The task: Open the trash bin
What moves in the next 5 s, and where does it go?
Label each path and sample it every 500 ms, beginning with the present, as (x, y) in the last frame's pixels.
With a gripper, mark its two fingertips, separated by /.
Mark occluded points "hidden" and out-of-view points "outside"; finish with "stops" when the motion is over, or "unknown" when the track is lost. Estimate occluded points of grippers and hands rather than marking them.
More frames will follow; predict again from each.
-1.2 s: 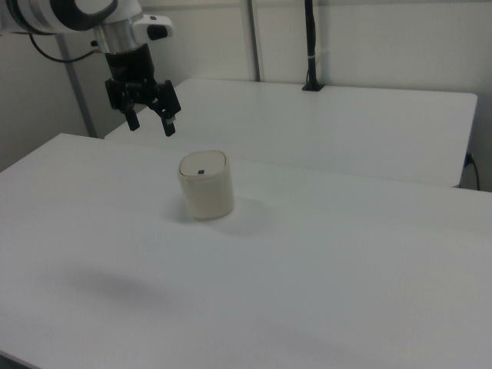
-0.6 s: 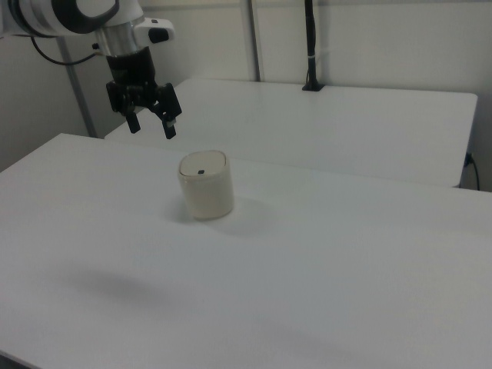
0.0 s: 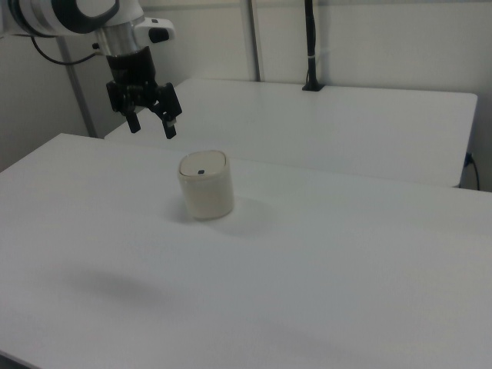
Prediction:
cream trash bin lid: (203, 163) (203, 163) (203, 163) (203, 163) (203, 163) (203, 163) (203, 163) (203, 163) (202, 154) (200, 138) (200, 138)
gripper: (171, 137)/(138, 132) (171, 137)/(138, 132) (176, 134)/(144, 129) (178, 111)/(165, 107) (187, 122)/(187, 122) (197, 153)/(197, 153) (200, 164)/(199, 164) (204, 172)/(204, 172) (203, 161)/(203, 161) (187, 121)/(187, 121) (167, 120)/(167, 120)

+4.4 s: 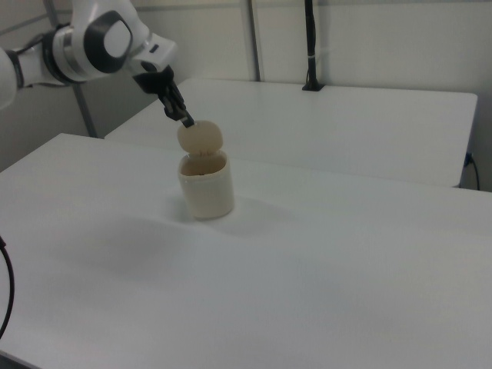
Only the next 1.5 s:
gripper: (191, 126)/(191, 126) (169, 118)/(169, 117) (161, 140)/(155, 137) (171, 139)/(136, 134)

